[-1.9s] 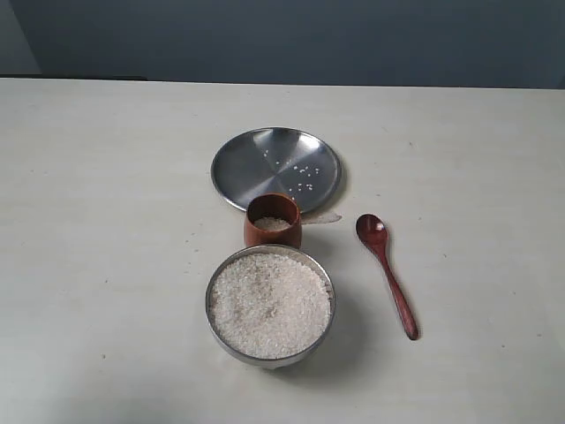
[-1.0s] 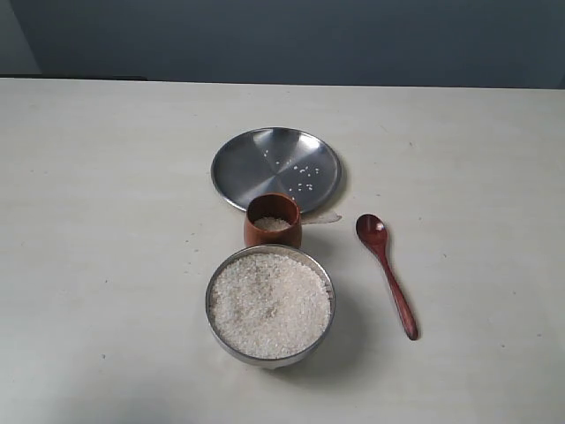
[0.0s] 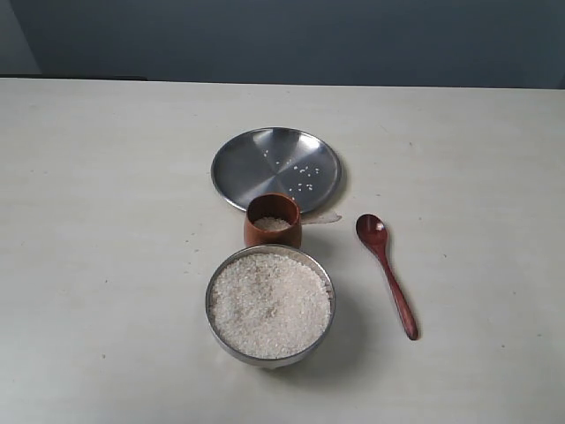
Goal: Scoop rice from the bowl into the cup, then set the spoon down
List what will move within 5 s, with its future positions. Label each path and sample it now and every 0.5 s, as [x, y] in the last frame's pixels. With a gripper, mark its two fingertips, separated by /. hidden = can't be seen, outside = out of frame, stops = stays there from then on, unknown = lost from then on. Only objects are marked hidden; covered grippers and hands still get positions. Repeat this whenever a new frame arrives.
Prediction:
red wooden spoon: [387, 272] [387, 272] [387, 272] [387, 272] [387, 272] [387, 272] [387, 272] [387, 272] [387, 272] [398, 270] [417, 267]
right gripper: outside outside outside outside outside [393, 282]/[428, 269] [392, 313]/[428, 300] [384, 318]/[424, 304] [385, 320]/[420, 307] [404, 312]/[428, 302] [432, 300]/[444, 292]

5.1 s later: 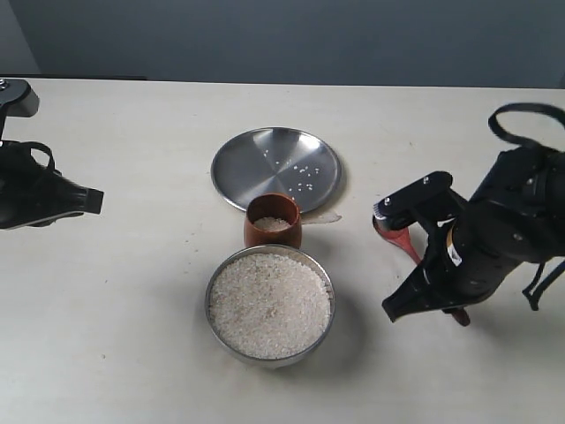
red wooden spoon: [420, 266] [400, 265] [380, 264] [379, 270] [379, 272] [375, 274] [423, 243] [403, 264] [346, 272] [341, 272] [340, 273]
left gripper: [98, 209]/[100, 196] [98, 210]/[100, 197] [98, 210]/[100, 197] [98, 210]/[100, 197] [98, 210]/[100, 197] [99, 209]/[102, 196] [100, 208]/[102, 195] [113, 254]/[115, 243] [121, 260]/[122, 249] [139, 250]/[140, 239] [154, 246]/[155, 235]
right gripper: [438, 298]/[448, 291] [418, 299]/[427, 292] [397, 299]/[406, 293] [391, 306]/[401, 300] [391, 309]/[401, 304] [391, 313]/[401, 307] [448, 286]/[457, 280] [457, 305]/[463, 296] [382, 292]/[387, 284] [376, 291]/[381, 283] [375, 292]/[379, 284]

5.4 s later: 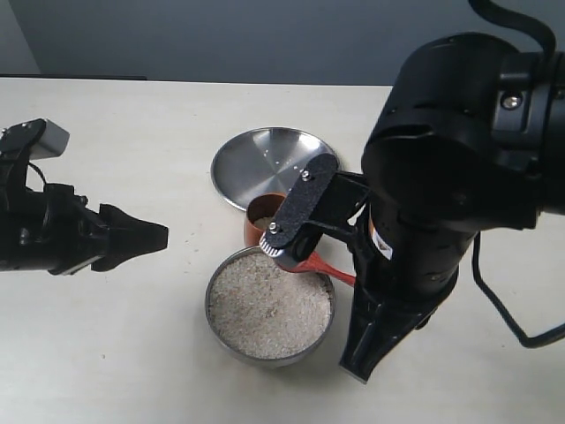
red wooden spoon: [339, 274] [333, 282] [327, 290] [321, 303] [323, 314] [324, 305] [324, 295] [327, 298] [334, 297] [340, 271] [336, 243]
left gripper: [166, 243]/[167, 231] [183, 261]/[185, 250] [200, 280]/[202, 269] stops
right gripper: [373, 293]/[378, 284] [367, 299]/[371, 290] [360, 305]/[364, 296] [353, 318]/[357, 309] [351, 333]/[356, 324] [353, 322]/[358, 314] [355, 311]/[359, 302] [356, 318]/[360, 310] [360, 321]/[365, 312] [366, 298]/[372, 291] [360, 271]/[366, 264]

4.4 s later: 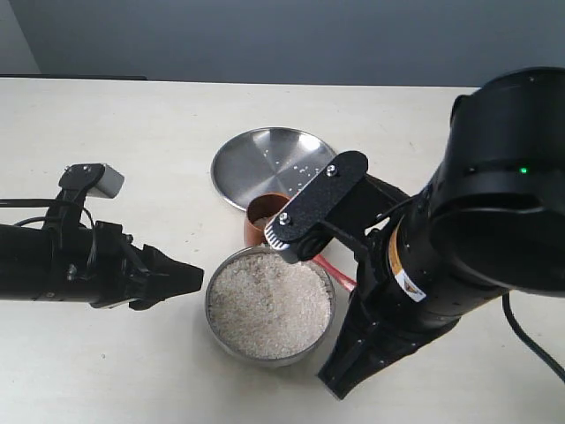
red wooden spoon: [341, 276] [337, 249] [334, 226] [334, 223] [333, 218] [332, 219] [330, 220] [327, 221] [335, 205] [318, 161] [298, 137]
right gripper: [367, 304]/[373, 296] [361, 277]/[368, 269] [356, 255]/[363, 248] [360, 250]/[366, 243] [363, 243]/[368, 235] [366, 240]/[371, 232] [367, 240]/[370, 232] [367, 239]/[370, 231] [367, 229]/[372, 222] [337, 187]/[343, 181] [306, 163]/[314, 160]

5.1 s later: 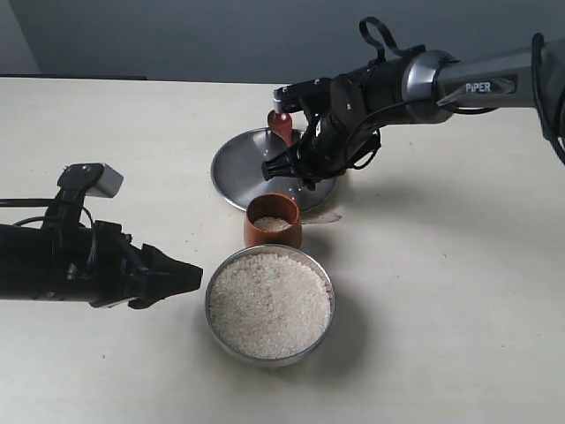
red wooden spoon: [292, 148] [289, 157] [282, 167] stops
left gripper: [200, 283]/[201, 272] [200, 282]/[201, 271] [201, 275]/[203, 264] [160, 204]/[161, 190] [14, 186]/[11, 168] outside outside outside outside outside outside
right gripper: [299, 174]/[307, 170] [292, 184]/[306, 178] [298, 117]/[334, 115] [380, 141]/[424, 119] [471, 217]/[478, 164] [530, 293]/[516, 193] [517, 323]/[503, 228] [509, 341]/[495, 250] stops

